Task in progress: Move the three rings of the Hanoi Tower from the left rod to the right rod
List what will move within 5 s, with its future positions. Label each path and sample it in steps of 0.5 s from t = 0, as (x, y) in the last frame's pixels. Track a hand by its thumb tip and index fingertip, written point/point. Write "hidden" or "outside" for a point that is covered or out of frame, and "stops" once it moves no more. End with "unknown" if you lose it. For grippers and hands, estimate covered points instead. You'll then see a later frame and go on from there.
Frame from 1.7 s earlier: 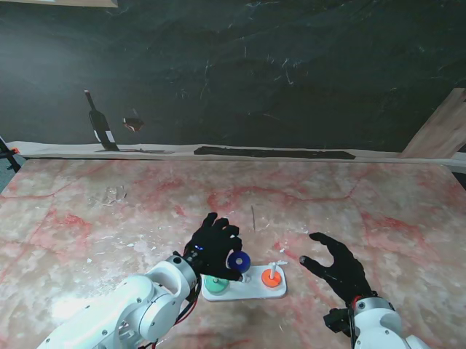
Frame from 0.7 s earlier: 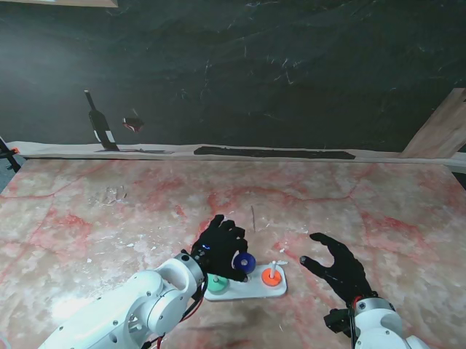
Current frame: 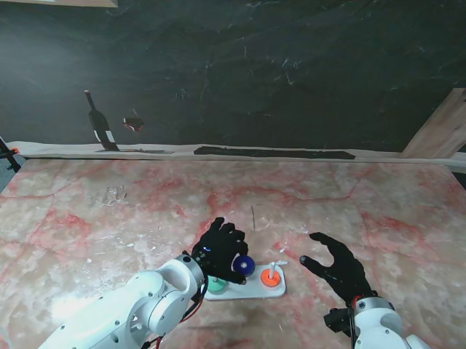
blue ring: (244, 266) (244, 273) (243, 279) stops
left hand: (245, 281)/(245, 253) (226, 280)/(223, 246) (207, 278)/(202, 239) (197, 281)/(189, 243) (195, 282)/(187, 245) stops
right hand: (301, 260)/(309, 236) (298, 267)/(303, 241) (295, 275)/(297, 246) (290, 292)/(281, 254) (280, 296)/(268, 258) (275, 294)/(263, 262) (272, 292)/(262, 264) stops

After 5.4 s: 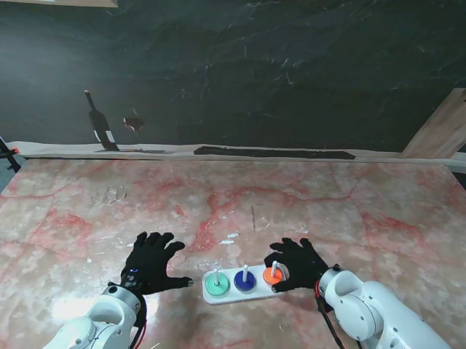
orange ring: (272, 276) (272, 272) (273, 265) (273, 259) (265, 254) (250, 256) (247, 263) (247, 265) (247, 265) (247, 267) (246, 273)
right hand: (273, 289)/(266, 264) (272, 284)/(266, 260) (274, 278)/(267, 254) (274, 273)/(266, 247) (267, 269)/(257, 243) (252, 270)/(242, 246) (249, 276)/(239, 252) (248, 278)/(238, 254) (249, 278)/(239, 254) (248, 280)/(238, 257) (250, 282)/(236, 256)

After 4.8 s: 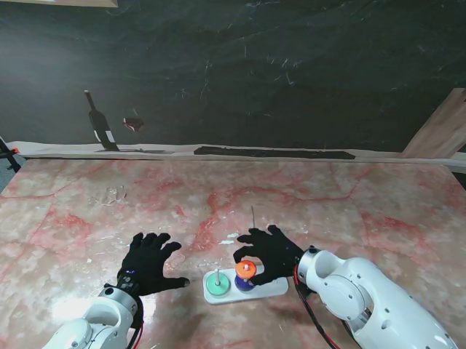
orange ring: (245, 270) (246, 279) (246, 279) (246, 279) (248, 280) (248, 280) (248, 280) (245, 278) (242, 277) stops
left hand: (189, 282)/(181, 246) (194, 286)/(187, 247) (209, 300)/(208, 255) (219, 307)/(222, 261) (221, 311)/(228, 268) (221, 308)/(228, 271) (220, 302)/(226, 271) (217, 295)/(222, 267) (215, 293)/(219, 265) (215, 292)/(218, 265) (214, 292)/(215, 264)
right hand: (248, 282)/(237, 260) (253, 282)/(236, 249) (267, 266)/(263, 235) (266, 265)/(265, 235) (268, 265)/(268, 236) (267, 265)/(268, 236) (267, 265)/(267, 236) (267, 264)/(266, 236) stops

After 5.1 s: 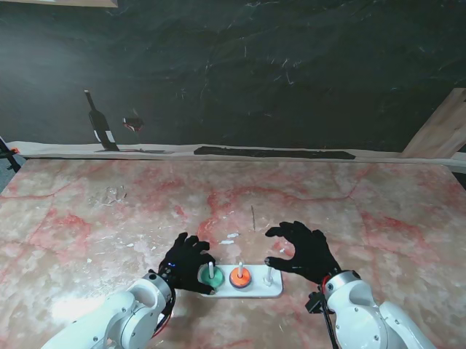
green ring: (212, 277) (210, 277) (209, 274) (209, 269) (210, 264) (232, 261) (259, 262) (268, 260) stops
left hand: (213, 292)/(214, 264) (211, 292)/(213, 264) (209, 290)/(213, 261) (209, 285)/(213, 256) (210, 280)/(213, 250) (231, 277)/(236, 247) (258, 278)/(263, 249) (267, 276)/(272, 247) stops
right hand: (266, 261)/(266, 234) (265, 261)/(266, 234) (266, 261)/(267, 234) (268, 260)/(269, 234) (270, 261)/(272, 235) (285, 262)/(288, 238) (295, 262)/(297, 239) stops

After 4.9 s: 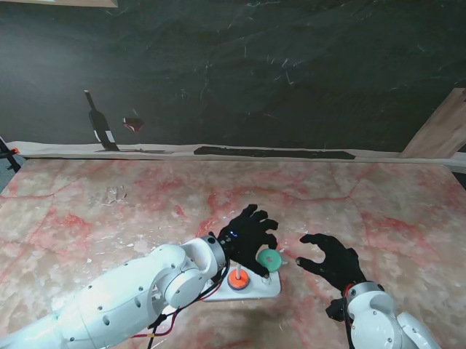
green ring: (269, 260) (269, 262) (268, 264) (267, 265) (267, 278) stops
left hand: (267, 276)/(274, 247) (267, 277)/(273, 250) (266, 280)/(272, 252) (265, 280)/(273, 254) (259, 282)/(272, 249) (242, 290)/(251, 253) (233, 294)/(244, 258) (231, 294)/(245, 262) (231, 292)/(245, 265) stops

